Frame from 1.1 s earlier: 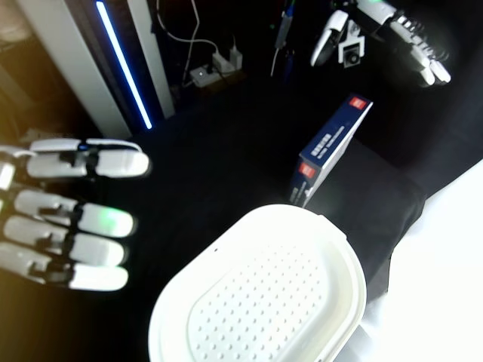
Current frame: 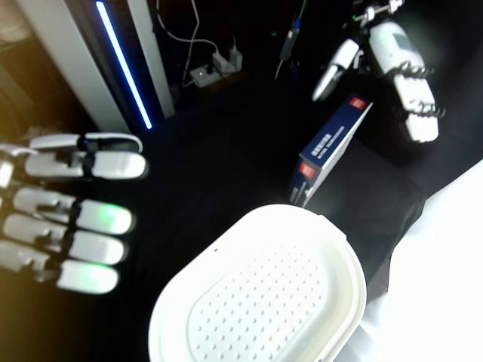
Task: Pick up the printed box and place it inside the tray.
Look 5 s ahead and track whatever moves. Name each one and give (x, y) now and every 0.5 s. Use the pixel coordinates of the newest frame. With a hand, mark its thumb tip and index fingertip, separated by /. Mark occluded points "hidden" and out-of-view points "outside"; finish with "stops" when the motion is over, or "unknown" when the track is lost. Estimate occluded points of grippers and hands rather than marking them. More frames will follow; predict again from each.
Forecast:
blue and white printed box: (330, 151) (330, 151) (324, 150) (333, 120) (311, 90) (272, 79) (258, 85) (246, 95) (244, 101) (256, 106) (243, 108)
left robot hand: (140, 148)/(146, 165) (143, 148)/(149, 159) (143, 148)/(150, 159) (142, 147)/(152, 156) (163, 133)/(190, 138) (196, 118)/(233, 127) (208, 102)/(266, 97) (220, 115)/(262, 132) (223, 123)/(250, 129) (223, 127)/(250, 134) (204, 124)/(231, 134)
right robot hand: (315, 100)/(415, 140) (297, 117)/(382, 163) (318, 112)/(352, 151) (336, 78)/(355, 114) (323, 55)/(341, 88) (296, 64)/(306, 94) (281, 74)/(291, 109) (269, 83)/(279, 118) (266, 75)/(279, 122) (230, 29)/(331, 78) (247, 21)/(361, 60)

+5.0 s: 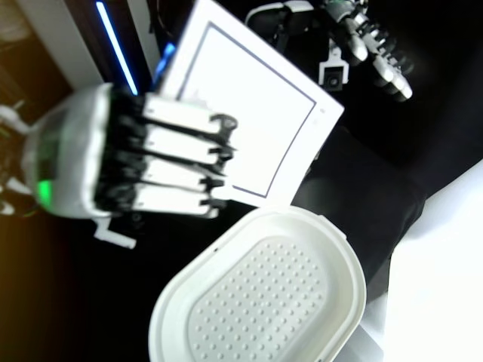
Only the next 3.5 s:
blue and white printed box: (243, 108) (246, 153) (250, 198) (239, 260) (242, 258) (255, 271) (268, 305) (278, 332)
left robot hand: (204, 124)/(231, 134) (215, 151)/(245, 155) (227, 178)/(259, 177) (225, 225)/(257, 224) (229, 216)/(297, 211) (233, 216)/(324, 209) (234, 231)/(323, 229) (235, 243)/(322, 245)
right robot hand: (247, 21)/(361, 60) (253, 22)/(365, 66) (259, 23)/(369, 72) (260, 26)/(367, 79) (259, 30)/(361, 85) (259, 31)/(360, 87) stops

